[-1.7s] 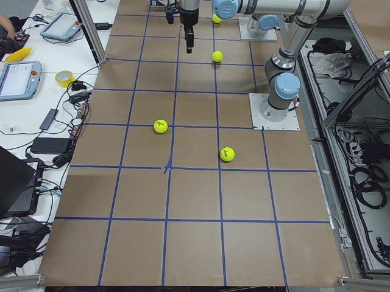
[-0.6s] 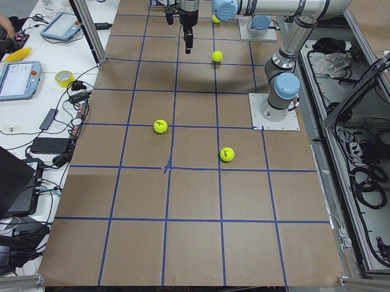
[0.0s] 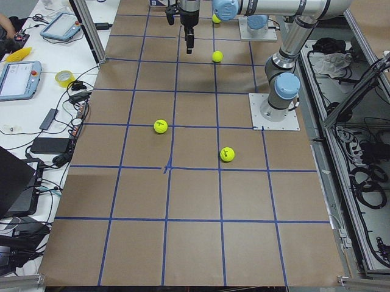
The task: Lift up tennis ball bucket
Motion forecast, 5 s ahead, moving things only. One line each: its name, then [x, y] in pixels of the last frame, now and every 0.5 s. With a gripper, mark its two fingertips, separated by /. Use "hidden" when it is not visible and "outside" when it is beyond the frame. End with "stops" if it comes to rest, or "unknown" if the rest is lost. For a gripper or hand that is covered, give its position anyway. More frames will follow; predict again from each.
clear tennis ball can: [158, 2] [158, 2] [158, 2] [158, 2] [158, 1] [158, 1] hidden hidden [154, 15] [158, 29] [162, 44]
robot's right gripper: outside [149, 1]/outside [151, 4]/outside [152, 6]/outside [152, 6]/[151, 0] [152, 6]/[152, 0] outside [146, 6]/outside [150, 27]/[141, 23] [158, 51]/[146, 49] [169, 63]/[158, 62]

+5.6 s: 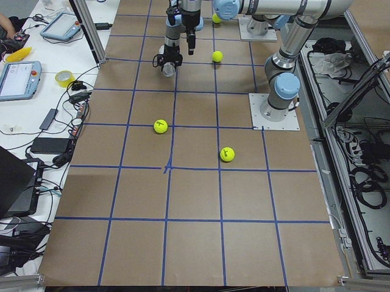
clear tennis ball can: [167, 61] [163, 63] [159, 65] [150, 66] [145, 66] [146, 66] [153, 66] [152, 66] stops
robot's left gripper: [191, 55]/[189, 44] [190, 56]/[189, 45] [189, 58]/[187, 46] [180, 59]/[178, 45] [162, 60]/[160, 44] [150, 65]/[147, 48] [146, 70]/[143, 54] [152, 76]/[148, 61] [156, 80]/[151, 66] [153, 79]/[148, 65] [152, 78]/[147, 64]
robot's right gripper: [174, 71]/[163, 71] [174, 71]/[160, 70] [166, 47]/[152, 45] [165, 25]/[152, 21] [176, 3]/outside outside outside outside outside outside outside

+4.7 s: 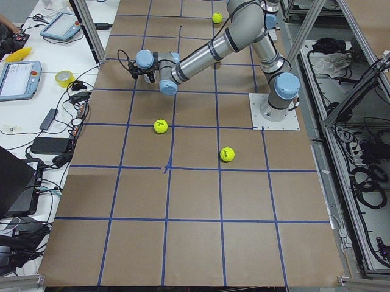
robot's left gripper: [152, 78]/[146, 64] [152, 76]/[147, 63] [149, 68]/[148, 65] [143, 59]/[143, 58] [147, 56]/[147, 55] [149, 52]/[149, 51] [151, 53]/[151, 52] [153, 54]/[153, 51] [153, 48]/[153, 38] [160, 36]/[161, 25] [170, 42]/[172, 30]

